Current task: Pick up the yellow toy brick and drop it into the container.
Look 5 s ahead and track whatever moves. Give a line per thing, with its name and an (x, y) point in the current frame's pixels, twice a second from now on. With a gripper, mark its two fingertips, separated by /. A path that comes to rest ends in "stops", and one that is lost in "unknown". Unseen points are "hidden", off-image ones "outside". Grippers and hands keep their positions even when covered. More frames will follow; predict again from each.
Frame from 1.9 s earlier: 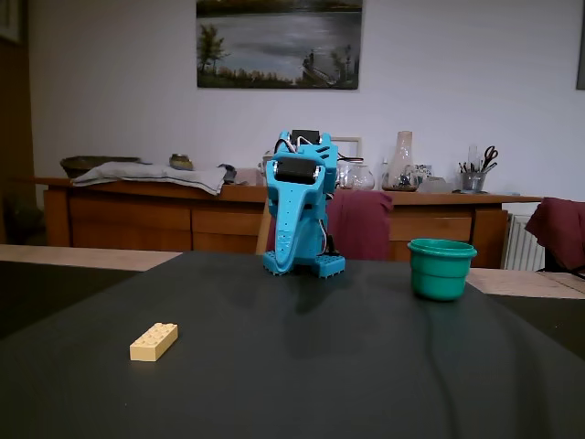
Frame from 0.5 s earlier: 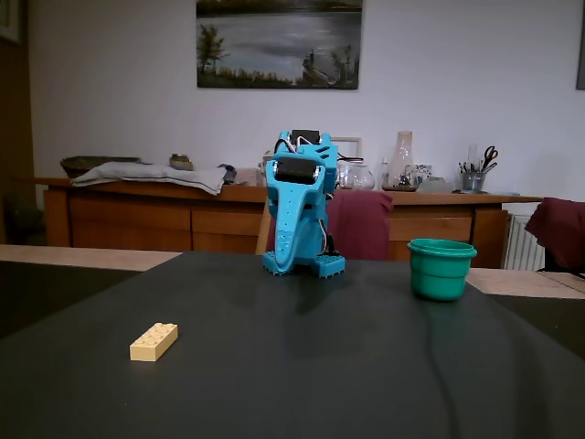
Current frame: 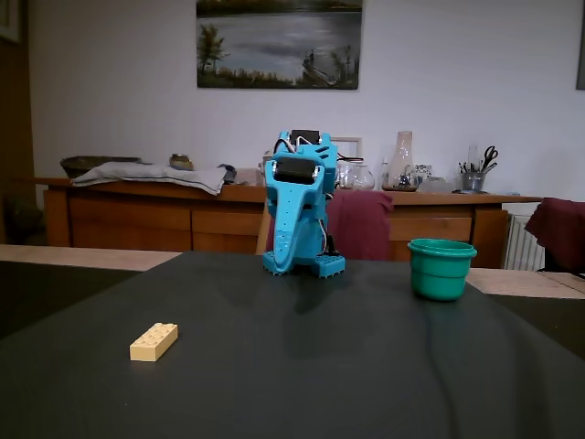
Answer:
gripper: (280, 262)/(280, 262) (310, 206)/(310, 206) (314, 170)/(314, 170) (169, 192)/(169, 192) (158, 254)/(158, 254) (164, 266)/(164, 266) (140, 296)/(160, 300) (125, 294)/(169, 305) (131, 297)/(192, 312) (133, 328)/(194, 342) (121, 339)/(182, 355)

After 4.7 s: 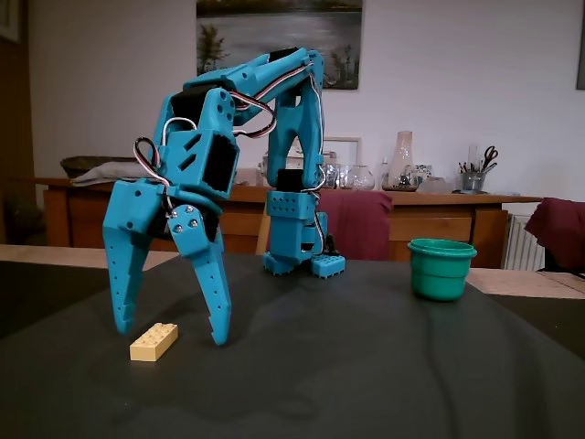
yellow toy brick: (154, 342) (154, 342) (154, 342) (144, 339) (178, 316) (396, 152) (495, 166) (463, 198) (448, 210) hidden hidden
gripper: (124, 335)/(184, 350) (112, 340)/(174, 356) (112, 341)/(145, 349) (130, 343)/(141, 346) (174, 319)/(184, 321) (387, 160)/(399, 159) (483, 170)/(490, 168) (453, 200)/(460, 200) (434, 215)/(441, 215) (436, 216)/(447, 216) (489, 92)/(490, 92)

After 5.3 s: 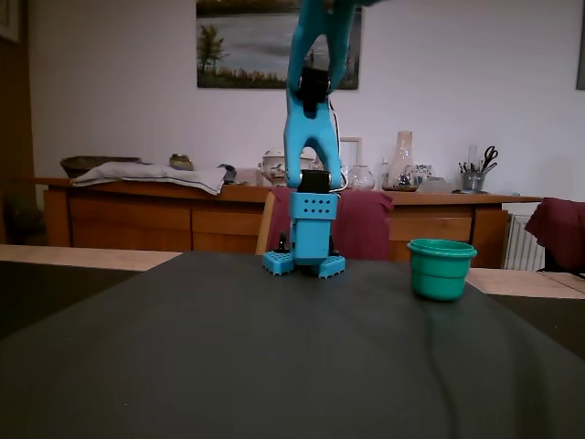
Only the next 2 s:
gripper: outside (310, 20)/(310, 20) (298, 192)/(298, 192) (296, 265)/(296, 265) (296, 265)/(296, 265)

